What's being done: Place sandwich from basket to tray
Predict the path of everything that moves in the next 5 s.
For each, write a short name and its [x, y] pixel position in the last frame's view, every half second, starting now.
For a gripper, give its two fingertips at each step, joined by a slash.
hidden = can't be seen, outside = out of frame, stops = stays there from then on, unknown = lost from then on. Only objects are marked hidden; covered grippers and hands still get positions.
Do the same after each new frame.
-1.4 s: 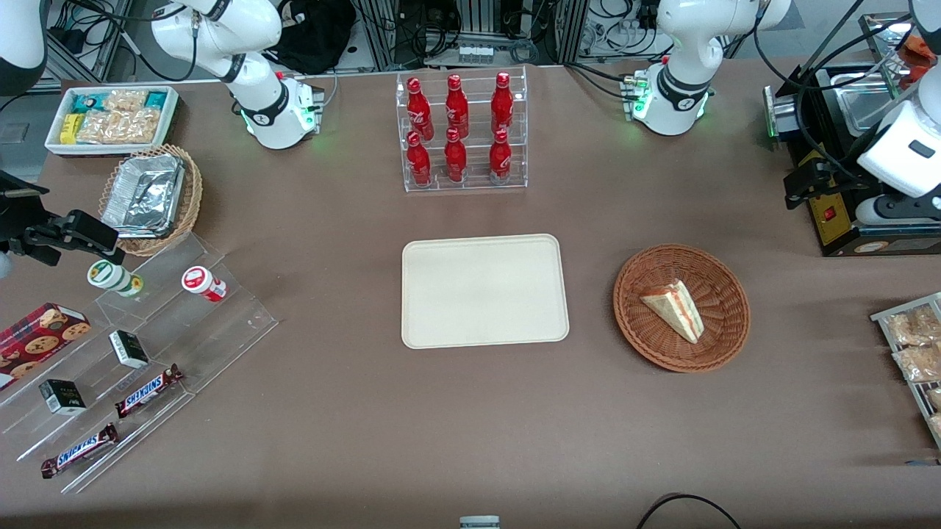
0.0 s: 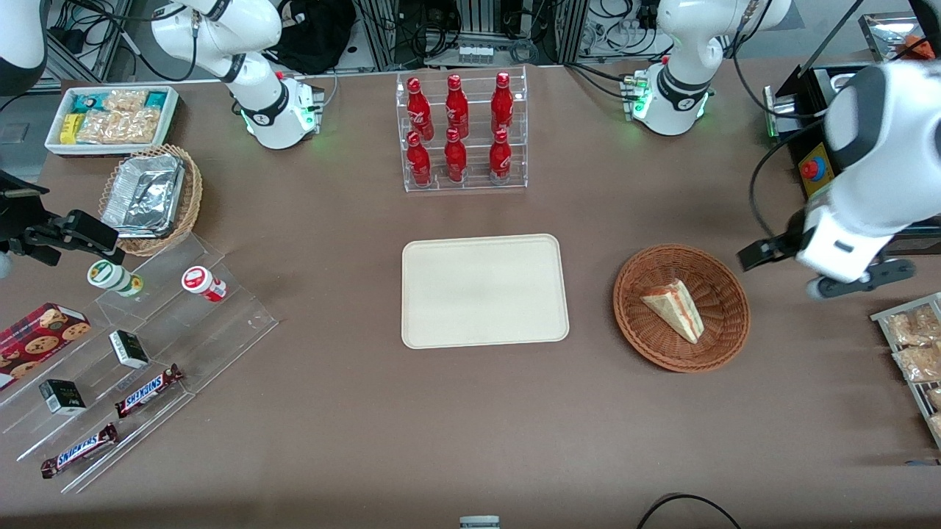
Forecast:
wedge sandwich: [675, 310] [675, 310] [675, 310] [675, 310] [675, 310] [686, 305] [651, 294] [583, 283] [517, 286] [499, 284] [484, 281]
gripper: [747, 264]/[797, 251] [702, 294]/[735, 268] [672, 308]/[701, 282] [662, 309]/[690, 285] [664, 302]/[678, 289] [679, 293]/[685, 289] [654, 272]/[660, 269] [571, 251]/[578, 249] [512, 262]/[518, 262] [478, 260]/[484, 260] [478, 260]/[484, 260]

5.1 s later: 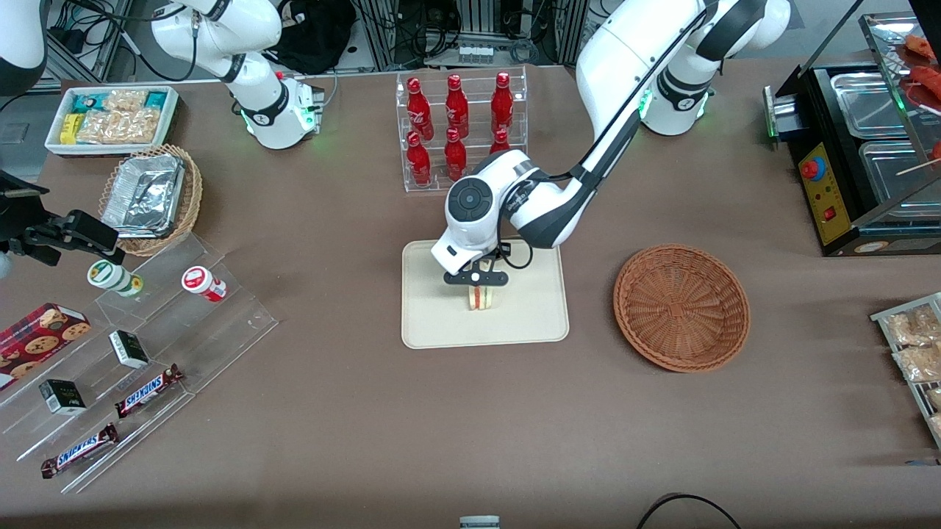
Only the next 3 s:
gripper: [479, 261]/[485, 261] [482, 265]/[492, 265] [466, 271]/[503, 270] [507, 255]/[553, 245] [620, 236]/[671, 216] [698, 214]/[755, 200] [744, 201]/[802, 190]

